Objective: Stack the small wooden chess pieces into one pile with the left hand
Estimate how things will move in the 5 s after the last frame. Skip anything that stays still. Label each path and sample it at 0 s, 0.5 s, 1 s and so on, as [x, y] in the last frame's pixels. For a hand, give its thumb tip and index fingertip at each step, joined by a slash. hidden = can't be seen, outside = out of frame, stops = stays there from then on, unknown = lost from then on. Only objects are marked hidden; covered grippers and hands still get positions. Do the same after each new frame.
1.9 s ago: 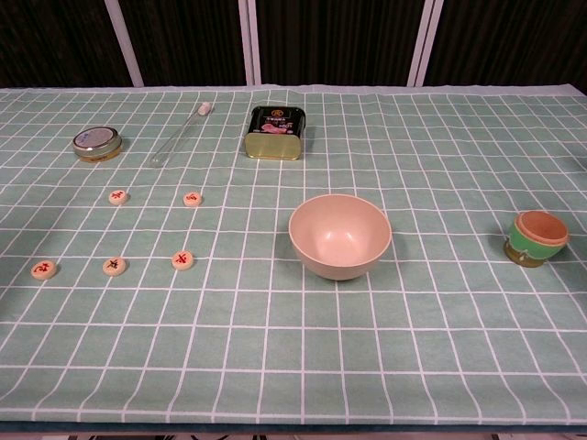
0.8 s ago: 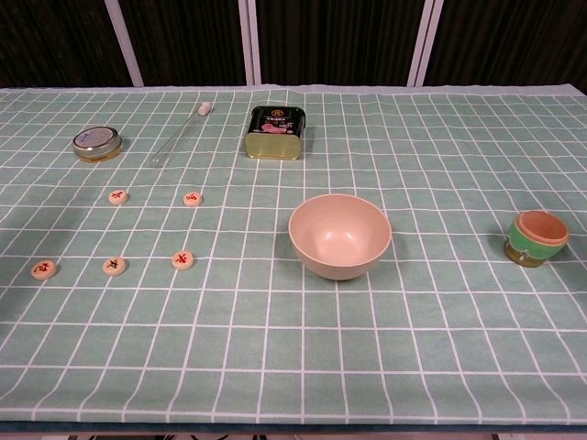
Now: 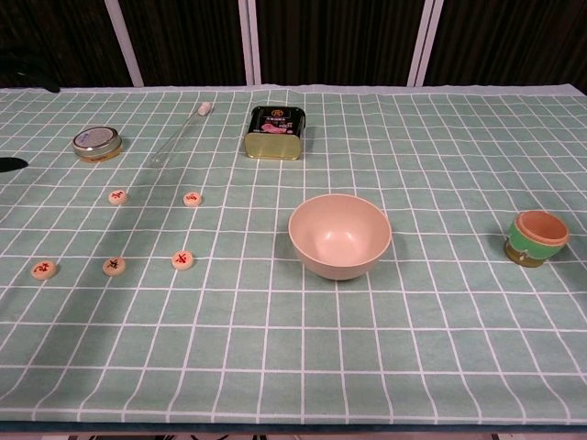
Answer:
round wooden chess piece: [192, 199] [192, 199] [192, 199] [192, 199] [190, 200] [189, 200] [188, 198] [118, 187] [99, 231] [107, 248] [112, 257]
left robot hand: [26, 164]/[57, 91] [116, 179]/[138, 135] [167, 194]/[180, 168] [187, 210]/[197, 189] [188, 210]/[197, 191] [188, 210]/[196, 192] [186, 209]/[194, 191] [115, 198]/[127, 178] [94, 242]/[110, 223] [101, 260]/[118, 240] [105, 268]/[123, 249]

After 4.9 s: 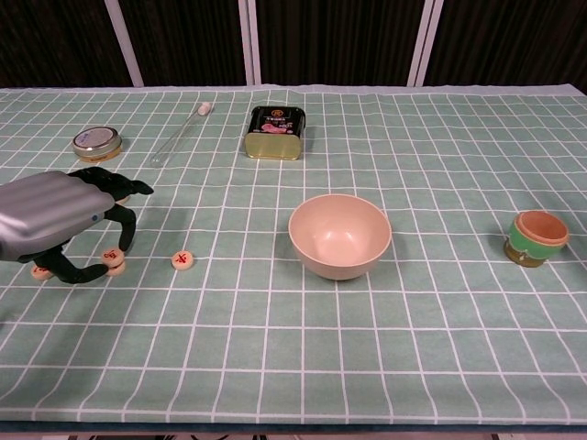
round wooden chess piece: [182, 260] [182, 260] [182, 260] [182, 260] [182, 260] [182, 260] [182, 260] [183, 259] [183, 259] [183, 257] [156, 250]
left robot hand: [105, 268]/[123, 248] [105, 268]/[122, 249] [104, 270]/[121, 250] [103, 271]/[123, 251] [106, 269]/[131, 244] [161, 263]/[187, 227] [180, 265]/[205, 230] [179, 269]/[198, 243] [178, 270]/[193, 249] [176, 268]/[190, 248] [149, 261]/[164, 241]

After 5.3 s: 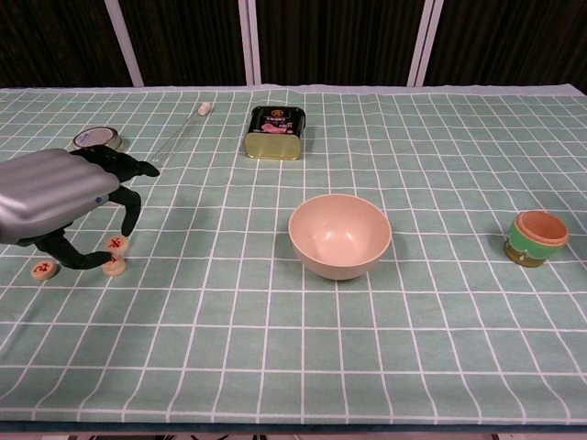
left robot hand: [110, 256]/[125, 235] [102, 259]/[118, 238] [101, 266]/[119, 244] [76, 260]/[99, 234] [32, 261]/[55, 233] [17, 281]/[39, 254] [36, 281]/[55, 256] [37, 284]/[53, 262] [32, 281]/[47, 260] stops

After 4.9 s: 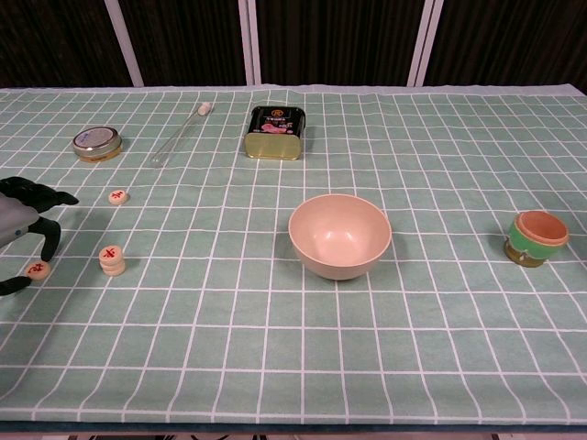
round wooden chess piece: [38, 270] [40, 263] [66, 240] [104, 240] [102, 246] [107, 249] stops
left robot hand: [29, 280]/[45, 259] [32, 273]/[48, 252] [58, 251]/[72, 229] [95, 250]/[110, 229] [94, 256]/[108, 236] [98, 259]/[114, 239] [97, 256]/[116, 234] [87, 243]/[110, 215] [84, 214]/[107, 177] [101, 208]/[118, 180] [110, 209]/[121, 189]

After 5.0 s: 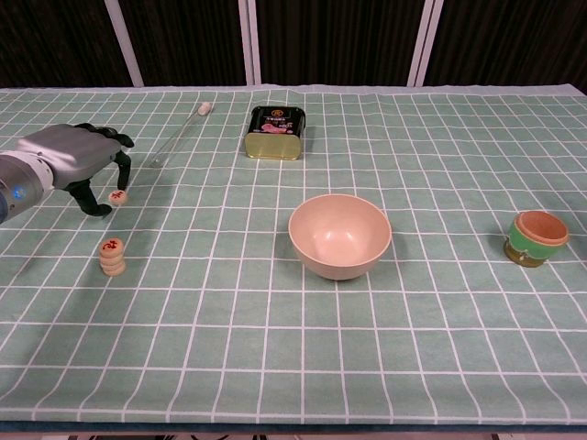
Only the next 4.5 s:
round wooden chess piece: [117, 197] [116, 200] [117, 201] [96, 188] [90, 212] [95, 225] [110, 235] [110, 239] stops
left robot hand: [110, 209]/[121, 189] [112, 210]/[122, 192] [114, 211]/[123, 192] [92, 199]/[104, 180] [83, 224]/[100, 204] [88, 237]/[105, 217] [103, 246]/[120, 226] [102, 250]/[120, 230] [99, 250]/[119, 229] [78, 229]/[113, 193]

